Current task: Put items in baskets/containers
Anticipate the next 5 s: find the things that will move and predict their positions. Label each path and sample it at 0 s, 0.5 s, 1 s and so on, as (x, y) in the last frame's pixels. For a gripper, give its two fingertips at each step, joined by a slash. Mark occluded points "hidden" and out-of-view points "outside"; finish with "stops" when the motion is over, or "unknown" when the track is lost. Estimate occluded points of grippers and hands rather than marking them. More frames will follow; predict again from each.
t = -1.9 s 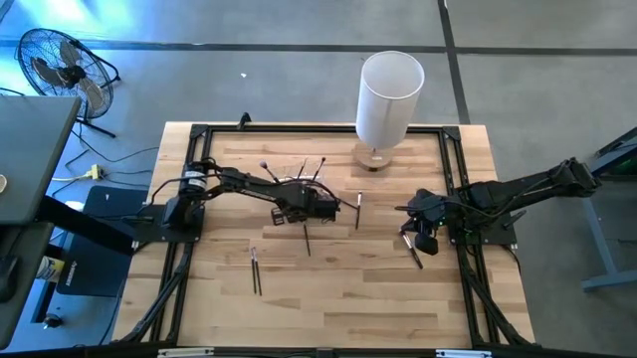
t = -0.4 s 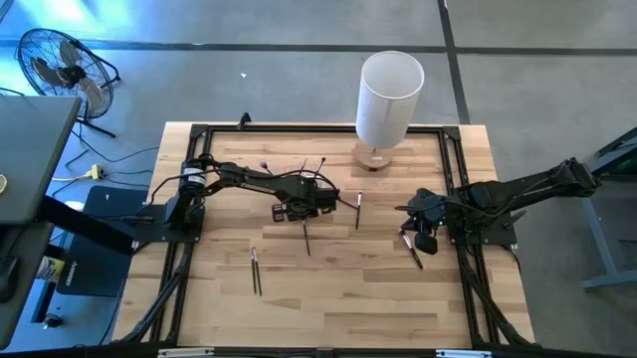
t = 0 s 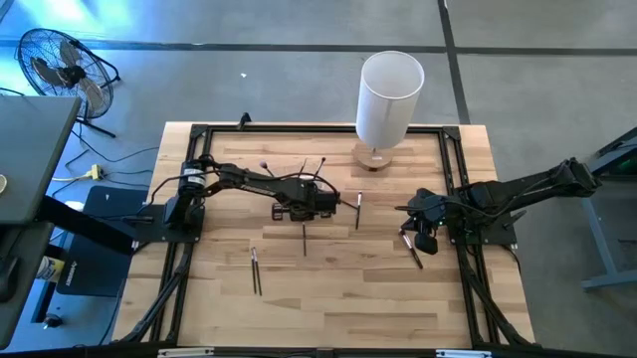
thin black makeup brush: (304, 237) (313, 234) (321, 216) (303, 192) (284, 169) (278, 169) (275, 175) stops
robot's left gripper: (303, 217)/(303, 217) (323, 215)/(323, 215) (329, 198)/(329, 198) (292, 173)/(292, 173) (277, 156)/(277, 156) (271, 155)/(271, 155) (273, 164)/(274, 166) (274, 144)/(279, 152) (291, 161)/(298, 168) (285, 216)/(293, 217) (264, 238)/(269, 239)
robot's right gripper: (402, 228)/(402, 228) (402, 227)/(402, 227) (399, 226)/(399, 226) (385, 215)/(385, 215) (365, 208)/(365, 208) (358, 202)/(358, 202) (358, 199)/(358, 199) (357, 204)/(357, 204) (358, 213)/(358, 213) (363, 219)/(363, 219) (379, 219)/(379, 219)

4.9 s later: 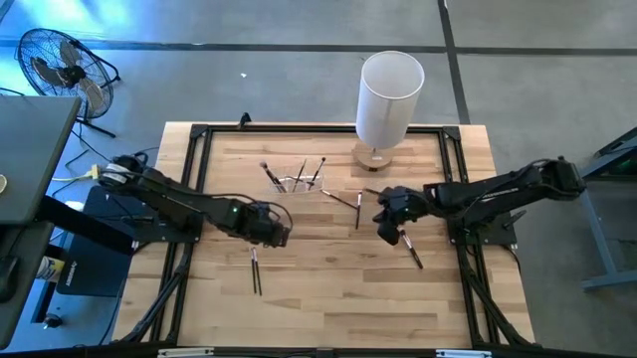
thick black and silver makeup brush: (411, 249) (411, 249) (411, 249) (397, 249) (340, 204) (319, 172) (316, 173) (314, 174) stops
robot's left gripper: (267, 236)/(273, 237) (263, 237)/(268, 239) (264, 238)/(268, 240) (269, 241)/(273, 243) (275, 242)/(278, 244) (275, 244)/(279, 246) (275, 247)/(279, 249) (275, 247)/(279, 249) (278, 246)/(282, 247) (277, 240)/(281, 241) (255, 244)/(261, 243)
robot's right gripper: (373, 221)/(373, 221) (406, 225)/(406, 225) (401, 234)/(406, 229) (387, 232)/(388, 232) (331, 182)/(331, 182) (323, 151)/(323, 151) (313, 146)/(313, 146) (313, 160)/(314, 158) (323, 161)/(327, 148) (373, 206)/(375, 201) (381, 239)/(382, 237)

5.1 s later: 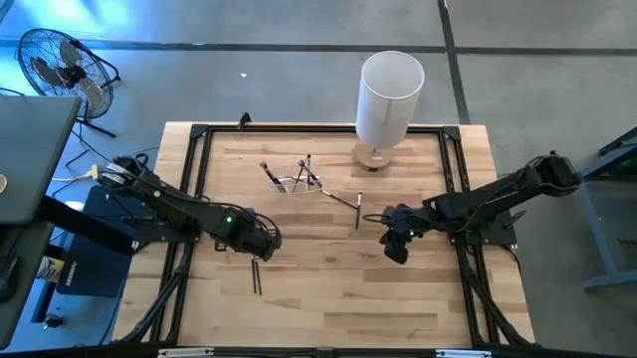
thin black and silver makeup brush: (258, 271) (258, 271) (258, 271) (258, 271) (259, 269) (268, 255) (280, 225) (298, 179) (300, 158) (293, 161) (293, 170)
robot's left gripper: (255, 244)/(260, 244) (254, 250)/(259, 249) (251, 245)/(256, 245) (252, 248)/(257, 247) (254, 249)/(254, 249) (270, 230)/(270, 230) (285, 196)/(285, 196) (307, 151)/(307, 151) (302, 136)/(302, 136) (294, 149)/(294, 149) (292, 150)/(293, 153)
robot's right gripper: (380, 243)/(381, 241) (381, 248)/(382, 248) (382, 248)/(382, 248) (382, 250)/(382, 249) (382, 249)/(382, 249) (382, 250)/(382, 249) (381, 245)/(381, 245) (373, 231)/(373, 230) (367, 212)/(367, 211) (361, 195)/(361, 195) (360, 194)/(360, 194)

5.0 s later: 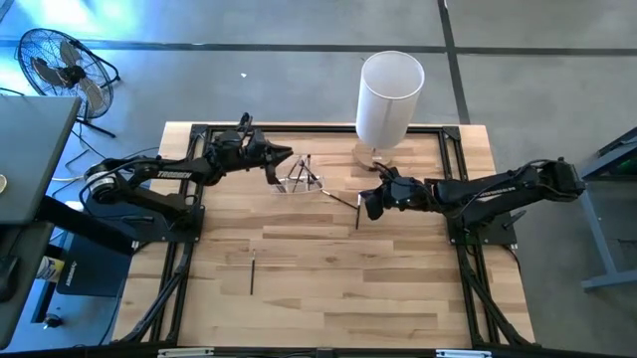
short black and silver makeup brush: (358, 211) (358, 211) (358, 211) (358, 211) (358, 211) (358, 211) (358, 211) (359, 210) (360, 209) (362, 207) (324, 182)
robot's left gripper: (292, 150)/(293, 153) (297, 134)/(300, 143) (296, 165)/(304, 172) (288, 226)/(289, 227) (273, 229)/(273, 229) (254, 216)/(254, 216) (249, 221)/(249, 221) stops
robot's right gripper: (360, 194)/(360, 194) (360, 194)/(360, 194) (358, 203)/(359, 203) (360, 206)/(360, 206) (363, 196)/(363, 196) (361, 189)/(363, 188) (358, 187)/(366, 186) (358, 193)/(364, 193) (361, 198)/(362, 198) (357, 186)/(357, 186) (321, 163)/(321, 163)

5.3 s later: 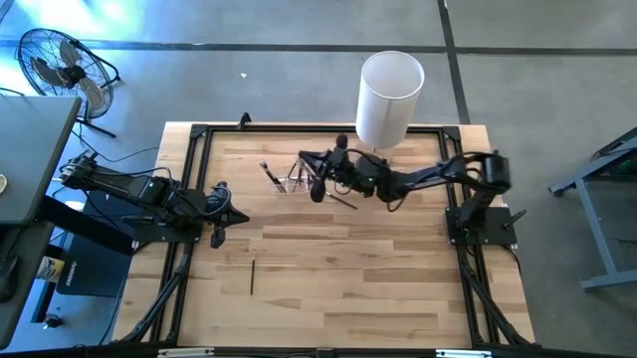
thin black and silver makeup brush: (253, 272) (253, 272) (253, 272) (253, 272) (253, 272) (253, 272) (253, 272) (253, 272) (253, 272) (253, 272) (271, 255)
robot's left gripper: (249, 219)/(249, 219) (249, 219)/(249, 219) (250, 215)/(250, 215) (253, 192)/(256, 199) (262, 205)/(269, 209) (247, 245)/(257, 247) (250, 250)/(259, 252) (251, 249)/(260, 250) (251, 247)/(260, 248) (255, 248)/(258, 248) (260, 247)/(260, 247)
robot's right gripper: (302, 153)/(302, 153) (288, 155)/(288, 155) (289, 165)/(290, 163) (310, 165)/(312, 157) (366, 192)/(368, 188) (377, 206)/(378, 205) stops

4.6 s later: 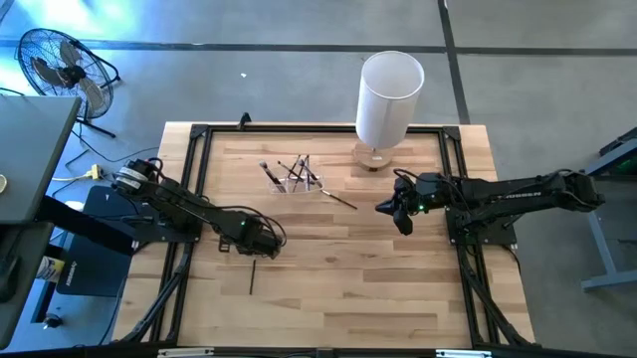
thin black and silver makeup brush: (253, 272) (276, 250) (296, 212) (307, 159) (292, 160) (283, 161) (277, 165) (274, 168) (275, 174) hidden (275, 174)
robot's left gripper: (256, 247)/(257, 247) (268, 241)/(268, 241) (308, 199)/(308, 199) (312, 139)/(312, 139) (290, 142)/(290, 142) (282, 148)/(282, 148) (279, 151)/(279, 151) (277, 152)/(278, 153) (281, 138)/(282, 145) (294, 156)/(297, 163) (285, 223)/(285, 223)
robot's right gripper: (376, 209)/(376, 208) (376, 210)/(376, 209) (376, 209)/(376, 208) (374, 196)/(374, 195) (374, 180)/(375, 180) (376, 175)/(376, 175) (378, 172)/(378, 171) (377, 169)/(378, 169) (378, 169)/(378, 168) (372, 179)/(373, 178) (366, 190)/(367, 188)

